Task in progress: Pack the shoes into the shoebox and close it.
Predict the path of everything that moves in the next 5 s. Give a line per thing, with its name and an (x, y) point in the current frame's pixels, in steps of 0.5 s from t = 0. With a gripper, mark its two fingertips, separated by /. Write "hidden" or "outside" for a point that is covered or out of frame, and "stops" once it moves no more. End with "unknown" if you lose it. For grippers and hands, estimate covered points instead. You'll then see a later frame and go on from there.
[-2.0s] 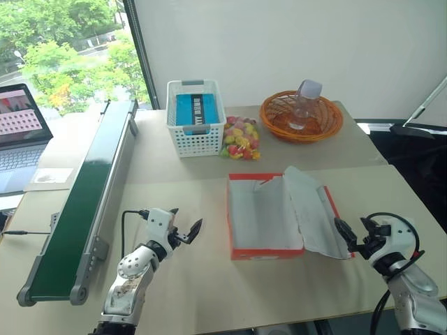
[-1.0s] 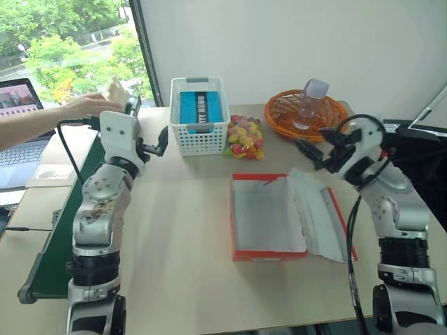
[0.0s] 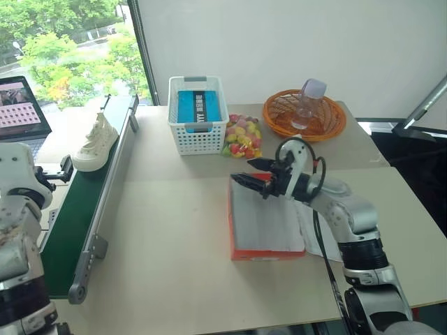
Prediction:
white perforated shoe: (96, 144) (83, 171) (75, 186) (102, 123) (204, 128) (234, 148) (238, 152) (276, 133) (281, 179) (284, 200) (283, 211)
left gripper: (27, 155)/(68, 155) (63, 163)/(96, 167) (82, 168)/(93, 170) (102, 102)/(113, 104) (212, 109)/(222, 111) (246, 132)/(257, 136) (249, 135)/(260, 140) (210, 127)/(227, 140) (210, 135)/(228, 149) stops
right gripper: (230, 175)/(247, 161) (224, 181)/(239, 164) (224, 184)/(239, 167) (227, 164)/(244, 151) (244, 130)/(253, 131) (259, 120)/(265, 128) (260, 124)/(264, 129) (295, 102)/(300, 107) (281, 147)/(285, 145) (278, 167)/(282, 165) (275, 180)/(279, 177)

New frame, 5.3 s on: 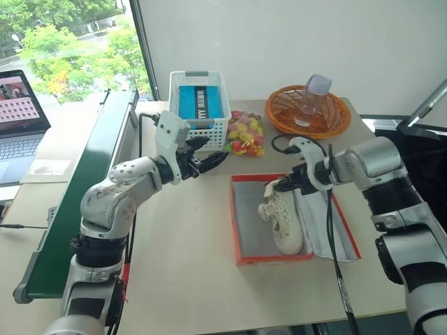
white perforated shoe: (283, 217) (274, 216) (264, 214) stops
white perforated shoe: hidden hidden hidden hidden hidden (110, 84) (107, 109) (103, 135) (113, 120) (122, 106) (187, 94)
left gripper: (210, 138)/(228, 152) (209, 137)/(227, 152) (208, 137)/(227, 152) (152, 128)/(180, 137) (75, 155)/(112, 156) (59, 166)/(97, 165) (57, 163)/(94, 163) (59, 163)/(94, 163) (84, 144)/(111, 146) (109, 125)/(128, 128) (177, 115)/(192, 119)
right gripper: (273, 186)/(277, 184) (264, 170)/(274, 164) (253, 149)/(270, 141) (245, 147)/(258, 133) (227, 171)/(239, 152) (223, 176)/(236, 158) (222, 175)/(236, 158) (221, 175)/(235, 158) (223, 162)/(238, 149) (224, 149)/(240, 140) (238, 104)/(250, 114)

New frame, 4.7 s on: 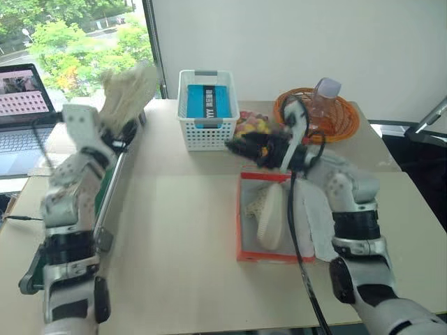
white perforated shoe: (267, 216) (263, 214) (263, 214) (263, 214) (263, 214) (263, 215) (293, 237) (303, 249) (300, 258) (277, 234) (280, 220)
white perforated shoe: (126, 100) (228, 91) (243, 109) (273, 104) (257, 177) (251, 200) (293, 224) (296, 238) (286, 251) (262, 226) (265, 214)
red shoebox with hinged lid: (291, 219) (286, 217) (286, 217) (286, 217) (286, 217) (286, 217) (311, 234) (315, 243) (309, 248) (288, 228) (292, 215)
left gripper: (119, 117)/(135, 121) (215, 113)/(230, 118) (229, 128)/(246, 135) (189, 130)/(217, 139) (191, 142)/(217, 151) (191, 145)/(217, 155) (200, 150)/(226, 159) (204, 152)/(229, 162) (208, 154)/(233, 165) (206, 151)/(232, 163) (200, 153)/(225, 165)
right gripper: (225, 144)/(241, 136) (247, 78)/(256, 100) (253, 99)/(260, 112) (281, 91)/(286, 99) (262, 163)/(268, 164) (256, 189)/(263, 189) (288, 211)/(291, 204) (288, 221)/(292, 214) (278, 230)/(281, 222) (256, 213)/(260, 207) (262, 203)/(265, 196)

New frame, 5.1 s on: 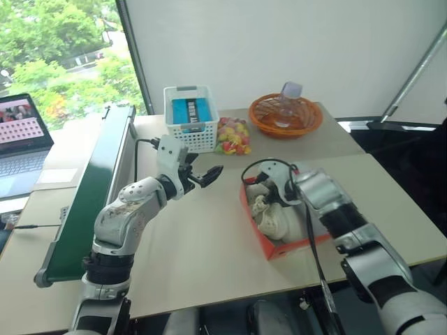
white perforated shoe: (282, 218) (303, 232) (312, 228) (311, 226) (312, 226) (308, 222) (305, 221) (305, 218) (306, 216) (304, 215) hidden
white perforated shoe: (267, 212) (288, 220) (295, 221) (296, 219) (297, 218) (293, 215) (289, 214) (289, 212) (291, 211) (288, 209) hidden
red shoebox with hinged lid: (294, 213) (314, 222) (318, 221) (319, 220) (320, 219) (316, 217) (313, 215) (313, 213) (322, 205) (311, 200) (298, 212)
left gripper: (198, 154)/(223, 166) (195, 158)/(219, 170) (195, 157)/(219, 170) (211, 164)/(227, 184) (233, 175)/(239, 202) (249, 180)/(249, 212) (243, 179)/(244, 212) (240, 177)/(242, 209) (239, 177)/(243, 209) (237, 174)/(242, 206) (231, 171)/(238, 202)
right gripper: (264, 201)/(267, 194) (287, 208)/(290, 199) (279, 209)/(293, 187) (322, 222)/(335, 212) (363, 254)/(373, 250) (390, 281)/(397, 282) (371, 269)/(376, 270) (358, 251)/(362, 251) (382, 201)/(386, 200) (360, 151)/(364, 150) (276, 163)/(280, 162)

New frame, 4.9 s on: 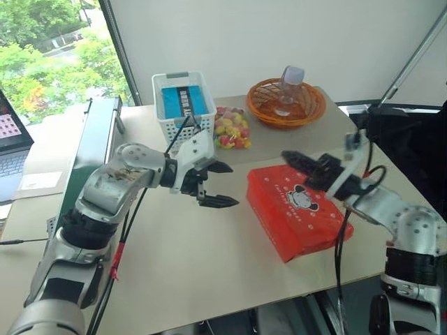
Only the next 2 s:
red shoebox with hinged lid: (298, 211) (296, 213) (298, 213) (303, 213) (309, 214)
left gripper: (233, 171)/(240, 202) (222, 171)/(231, 202) (223, 174)/(232, 204) (225, 177)/(235, 206) (226, 180)/(237, 208)
right gripper: (281, 154)/(286, 152) (252, 202)/(256, 200) (267, 201)/(273, 197) (288, 199)/(296, 192) (313, 197)/(328, 184)

